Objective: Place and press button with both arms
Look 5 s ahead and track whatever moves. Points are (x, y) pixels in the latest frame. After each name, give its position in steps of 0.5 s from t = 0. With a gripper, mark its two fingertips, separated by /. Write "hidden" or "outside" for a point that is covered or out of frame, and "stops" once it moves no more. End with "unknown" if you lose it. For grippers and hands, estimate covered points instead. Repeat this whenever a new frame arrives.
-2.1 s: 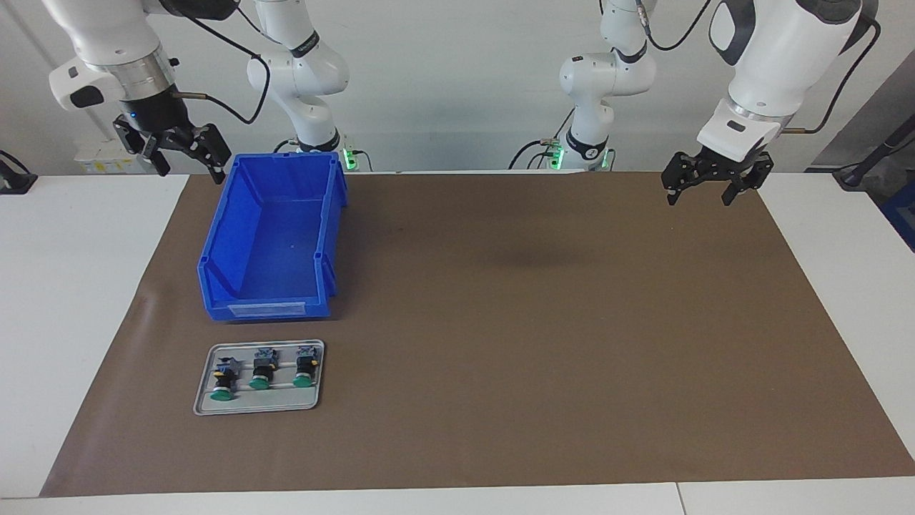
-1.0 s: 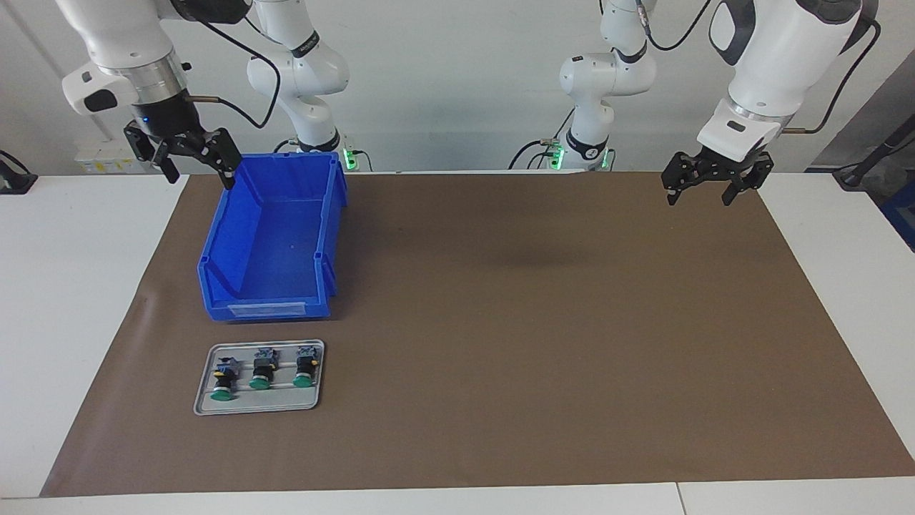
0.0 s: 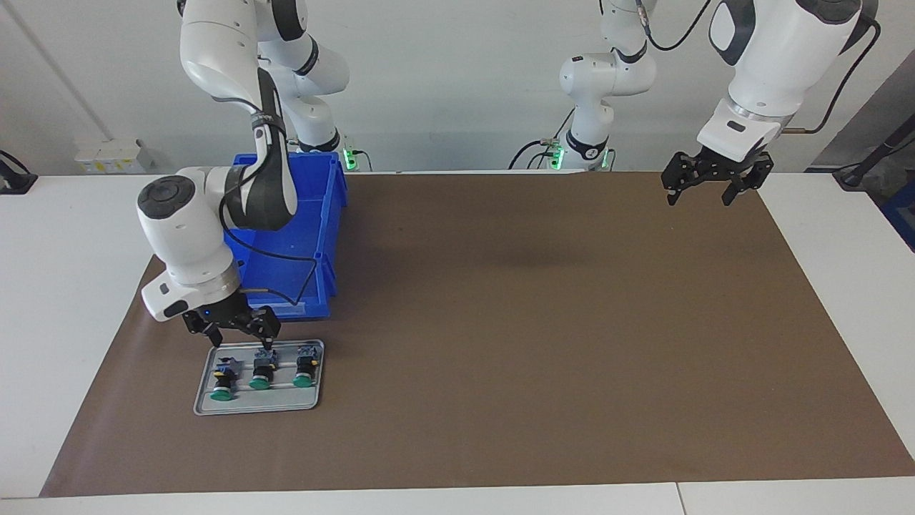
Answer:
green push button: (263, 368) (263, 368) (263, 368) (258, 369) (257, 368) (298, 354) (394, 328) (466, 304) (494, 298) stops
robot's right gripper: (220, 342)/(267, 345) (237, 360)/(281, 363) (243, 363)/(281, 364) (254, 365)/(272, 366) (246, 360)/(265, 363) (300, 344)/(313, 355) (406, 316)/(410, 331) (483, 299)/(485, 312) (498, 295)/(499, 308) (499, 289)/(502, 307) (488, 290)/(501, 318)

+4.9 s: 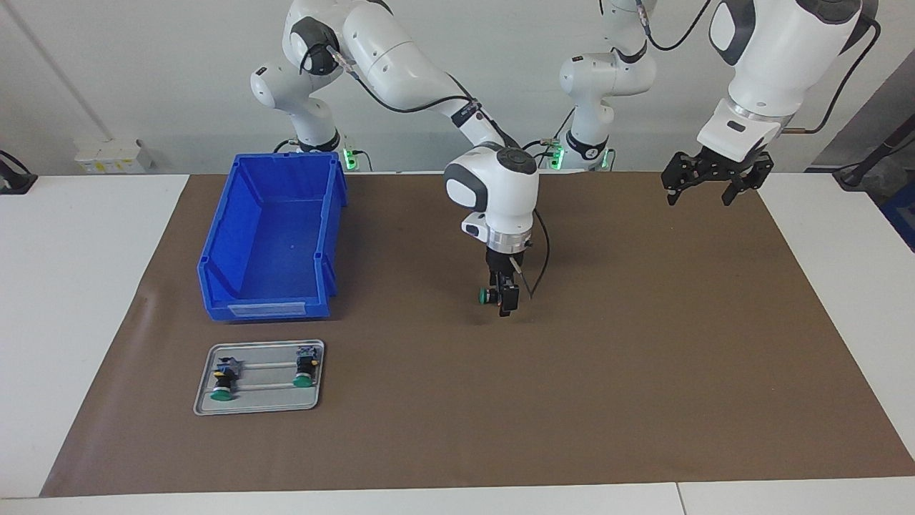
robot's left gripper: (675, 200)/(726, 200) (673, 197)/(724, 197) (672, 207)/(726, 209) (620, 214)/(672, 230) (551, 237)/(590, 265) (512, 261)/(536, 291) (477, 274)/(492, 305) (475, 281)/(485, 312) (479, 280)/(488, 310) (477, 281)/(486, 310) (478, 287)/(482, 301)
robot's right gripper: (493, 287)/(503, 315) (433, 301)/(455, 328) (326, 307)/(361, 332) (223, 269)/(268, 286) (182, 209)/(231, 222) (163, 202)/(211, 213) (186, 205)/(237, 212) (189, 182)/(241, 190) stops

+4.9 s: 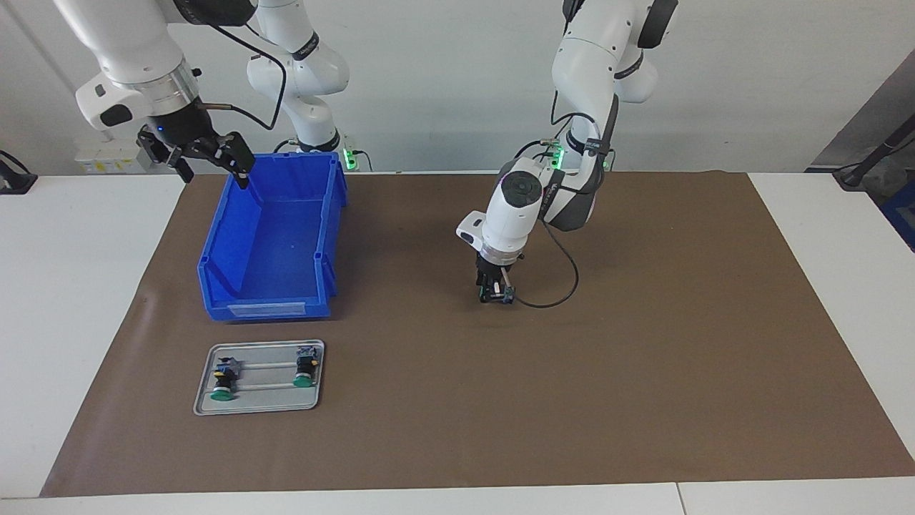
green push button: (497, 295) (503, 295) (522, 295) (544, 300) (548, 295) (551, 288) (545, 273) (544, 268) stops
robot's left gripper: (479, 285)/(483, 301) (485, 290)/(490, 304) (507, 287)/(515, 302) (532, 293)/(541, 309) (555, 288)/(564, 305) (550, 280)/(557, 296) (539, 261)/(545, 277) (540, 257)/(545, 273) (539, 253)/(543, 268) (540, 252)/(544, 268) (550, 247)/(558, 275)

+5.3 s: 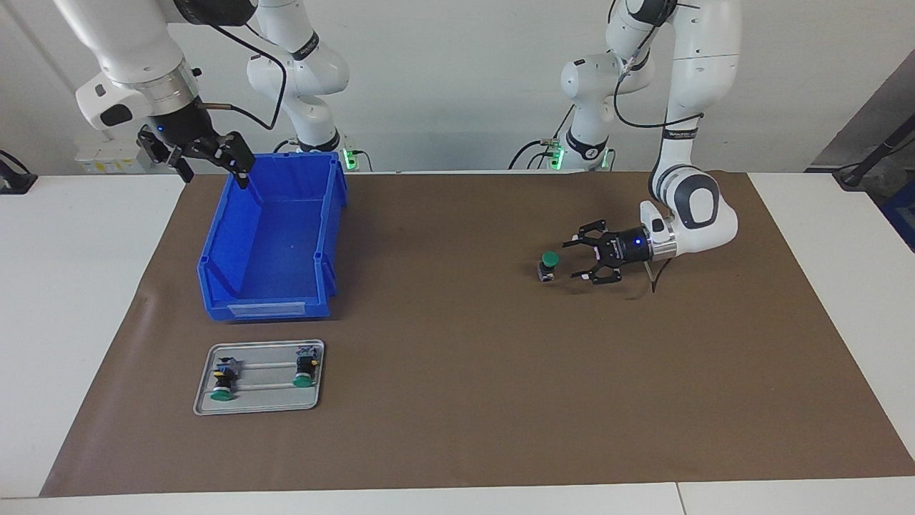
robot's left gripper: (565, 248)/(573, 276) (583, 249)/(590, 278) (601, 242)/(612, 271) (600, 225)/(618, 253) (581, 215)/(610, 236) (564, 217)/(589, 224) (559, 235)/(560, 235) (552, 255)/(553, 255) stops

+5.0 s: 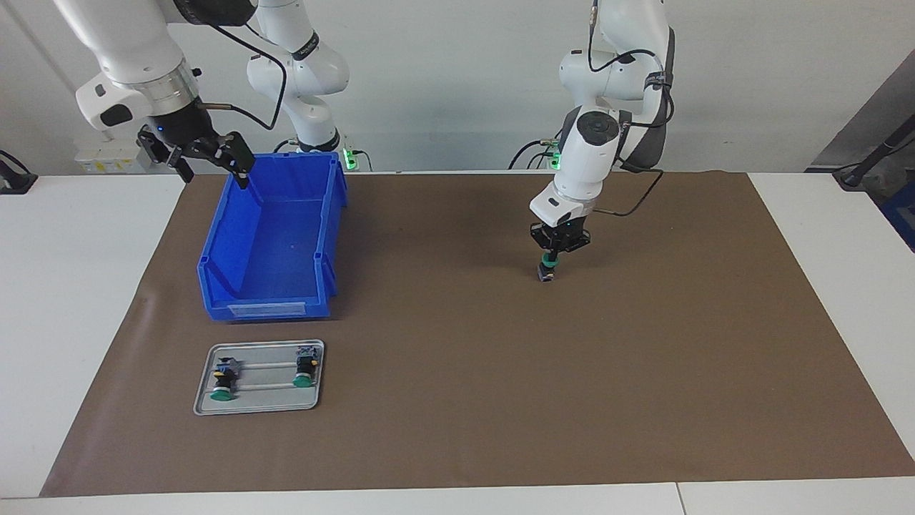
robot's left gripper: (551, 259)/(551, 259) (576, 248)/(587, 249) (650, 207)/(699, 210) (692, 182)/(744, 184) (701, 181)/(754, 185) (705, 181)/(757, 185) (710, 179)/(762, 182) stops
robot's right gripper: (192, 178)/(243, 184) (192, 178)/(243, 184) (192, 178)/(243, 184) (192, 178)/(243, 184) (192, 178)/(243, 184) (192, 178)/(243, 184) (192, 178)/(243, 184) (248, 192)/(302, 193) (430, 230)/(478, 228) (511, 247)/(552, 241) (527, 263)/(565, 258)

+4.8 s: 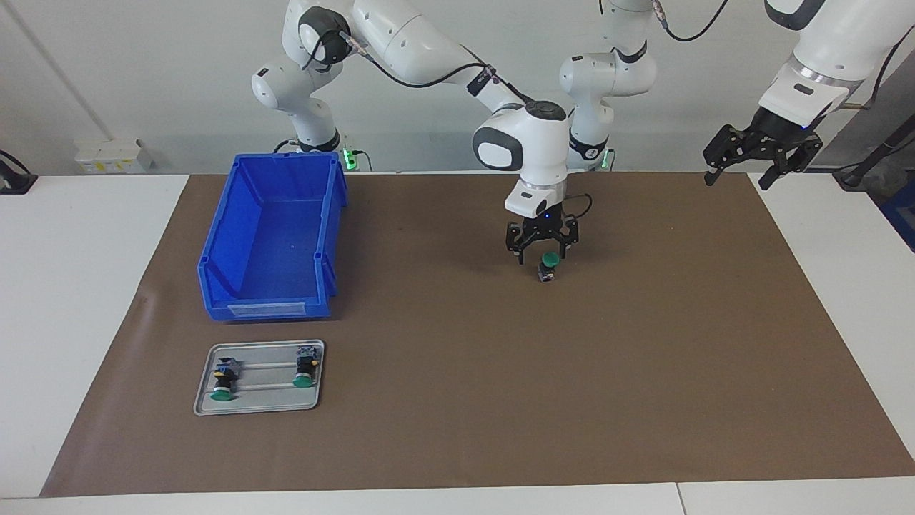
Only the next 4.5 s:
green push button: (548, 266) (548, 266) (548, 266) (548, 266) (548, 269) (535, 268) (462, 255) (332, 249) (257, 249) (267, 260)
robot's right gripper: (522, 262)/(561, 257) (536, 264)/(574, 256) (536, 268)/(573, 260) (542, 271)/(566, 265) (544, 274)/(560, 271) (541, 270)/(560, 267) (457, 259)/(479, 257) (308, 248)/(330, 244) (247, 252)/(266, 246) (261, 262)/(278, 257)

